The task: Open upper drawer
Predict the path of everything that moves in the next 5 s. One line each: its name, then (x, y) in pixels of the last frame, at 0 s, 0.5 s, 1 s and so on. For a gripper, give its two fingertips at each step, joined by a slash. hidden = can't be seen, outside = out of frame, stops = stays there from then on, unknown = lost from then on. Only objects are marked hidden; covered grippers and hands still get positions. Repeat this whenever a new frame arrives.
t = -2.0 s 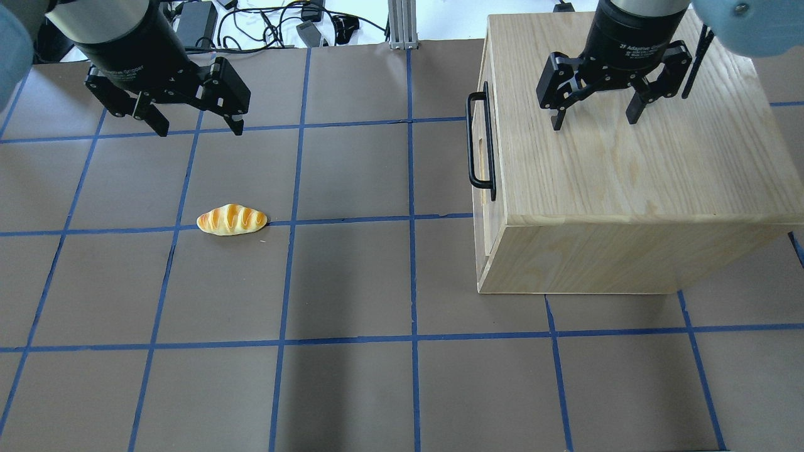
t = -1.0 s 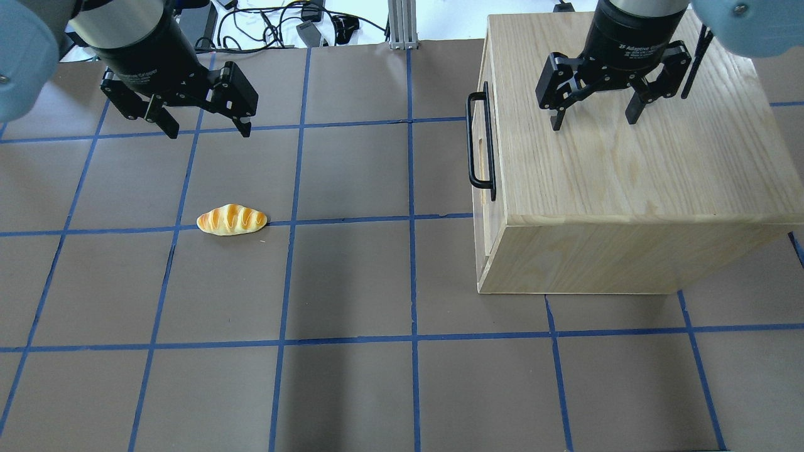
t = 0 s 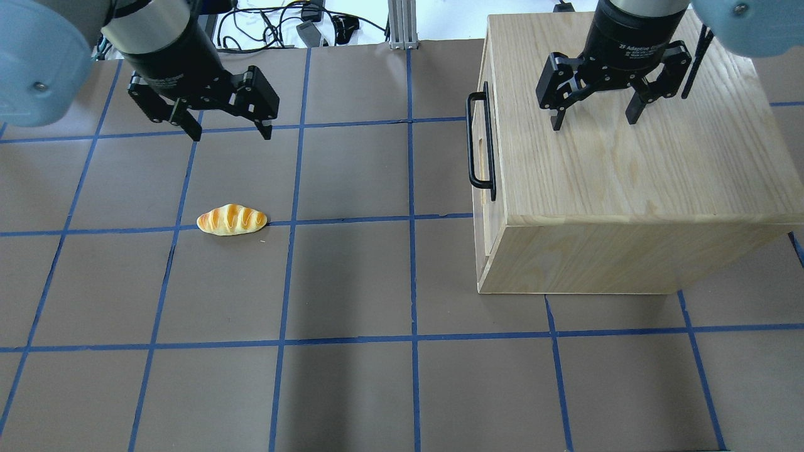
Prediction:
upper wooden drawer with black handle: (595, 139) (595, 139) (595, 139) (595, 139) (595, 139) (595, 139) (595, 139) (588, 139) (580, 139) (569, 139) (552, 140)
robot's left gripper: (206, 136)/(270, 134) (305, 143)/(361, 132) (380, 152)/(432, 141) (410, 161)/(461, 147) (426, 166)/(477, 152) (427, 165)/(478, 151) (431, 162)/(480, 149) (426, 164)/(475, 154) (415, 163)/(464, 157) (404, 157)/(453, 151) (378, 147)/(426, 140)

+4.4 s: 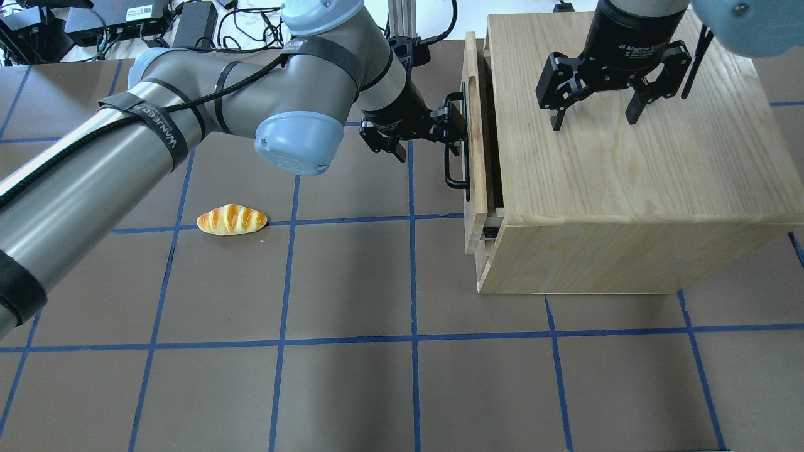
upper wooden drawer with black handle: (574, 139) (557, 140) (539, 140) (521, 141) (500, 141) (479, 141) (471, 141) stops
robot's left gripper: (408, 159)/(457, 153) (386, 150)/(434, 143) (366, 144)/(413, 137) (356, 143)/(403, 135) (335, 139)/(382, 129) (312, 135)/(358, 123) (304, 134)/(350, 121) (286, 133)/(336, 120) (231, 130)/(288, 126) (172, 125)/(235, 127) (151, 126)/(218, 129)

